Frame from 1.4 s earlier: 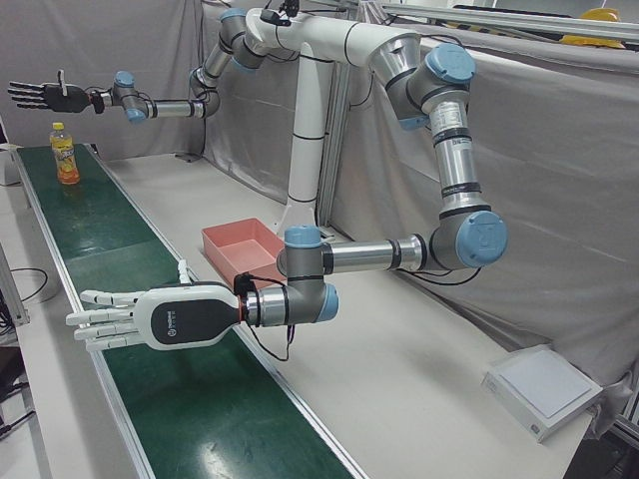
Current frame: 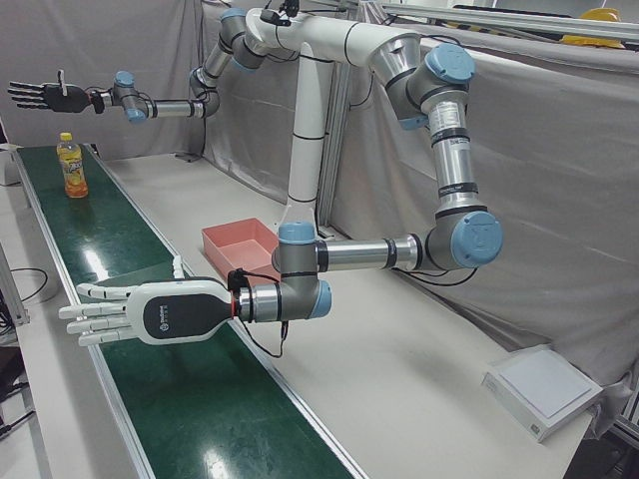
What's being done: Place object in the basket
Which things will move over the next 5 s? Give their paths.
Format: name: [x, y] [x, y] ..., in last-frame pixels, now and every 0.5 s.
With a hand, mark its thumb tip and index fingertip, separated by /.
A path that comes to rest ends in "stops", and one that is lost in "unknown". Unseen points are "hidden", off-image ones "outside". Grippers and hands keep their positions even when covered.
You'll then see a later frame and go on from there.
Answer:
orange drink bottle with yellow cap: [73, 167] [75, 171] [78, 176] [81, 181] [85, 186] [88, 192] [92, 198] [96, 204] [100, 211] [105, 218] [109, 226]
right robot hand: [178, 257]/[77, 288] [177, 257]/[76, 288] [177, 257]/[76, 288] [176, 256]/[75, 288] [176, 256]/[74, 288] [176, 256]/[74, 287] [176, 256]/[74, 287] [175, 256]/[73, 286] [164, 246]/[67, 272] [161, 237]/[62, 260] [158, 228]/[57, 249]

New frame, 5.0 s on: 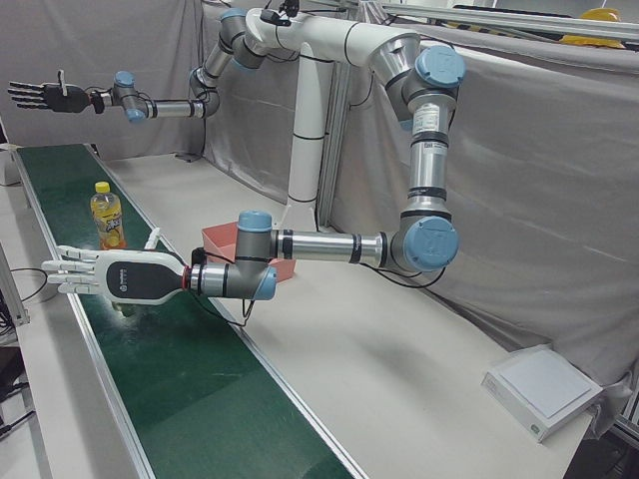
orange drink bottle with yellow cap: [109, 226] [114, 234] [118, 241] [121, 245] [122, 237] [127, 223] [158, 212] [189, 202] [218, 193] [229, 211] [239, 229]
right robot hand: [158, 229]/[57, 249] [155, 226]/[63, 246] [152, 223]/[71, 241] [149, 220]/[82, 233] [144, 213]/[93, 220] [143, 205]/[107, 205] [172, 197]/[141, 196] [202, 189]/[176, 187] [230, 181]/[207, 179] [241, 185]/[203, 184] [251, 189]/[199, 190]

